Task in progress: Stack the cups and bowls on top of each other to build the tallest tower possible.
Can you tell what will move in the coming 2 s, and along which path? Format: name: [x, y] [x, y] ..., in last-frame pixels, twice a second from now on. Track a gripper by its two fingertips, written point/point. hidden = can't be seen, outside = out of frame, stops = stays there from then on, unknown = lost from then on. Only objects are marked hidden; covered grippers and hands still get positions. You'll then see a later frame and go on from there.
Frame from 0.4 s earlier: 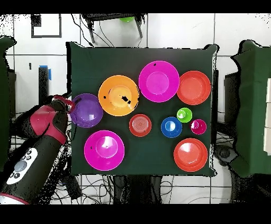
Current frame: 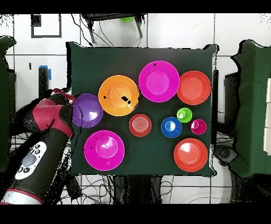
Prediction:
gripper: [70, 89]/[78, 92] [71, 85]/[79, 88] [65, 84]/[73, 87] [65, 85]/[73, 88] [68, 88]/[76, 91]

